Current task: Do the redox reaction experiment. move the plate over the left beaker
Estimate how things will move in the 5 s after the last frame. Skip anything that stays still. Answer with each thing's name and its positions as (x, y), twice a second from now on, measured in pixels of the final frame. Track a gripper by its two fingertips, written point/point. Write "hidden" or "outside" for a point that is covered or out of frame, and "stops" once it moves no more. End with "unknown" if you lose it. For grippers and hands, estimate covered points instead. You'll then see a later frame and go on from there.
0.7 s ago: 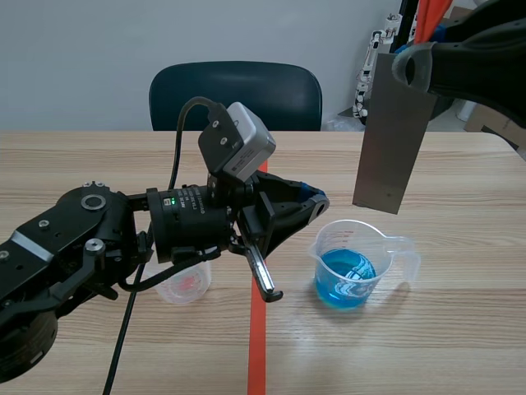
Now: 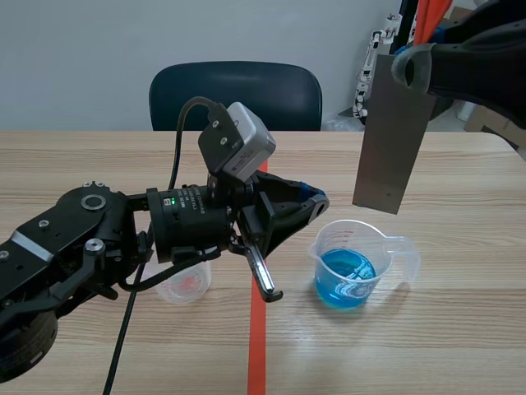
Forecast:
metal plate with orange tab: (393, 124) (380, 137) (359, 147) (319, 137) (253, 141) (205, 154) (161, 168) (130, 170) (115, 156) stops
robot's left gripper: (323, 204)/(323, 204) (284, 187)/(284, 187) (217, 202)/(217, 202) (114, 238)/(163, 319) (32, 316)/(106, 366) (8, 318)/(92, 356) outside outside outside outside outside
robot's right gripper: (405, 52)/(406, 50) (393, 74)/(393, 72) (364, 91)/(365, 89) (318, 81)/(318, 79) (252, 77)/(253, 76) (193, 112)/(195, 110) (141, 92)/(142, 91) (111, 114)/(112, 112) (96, 101)/(97, 100) stops

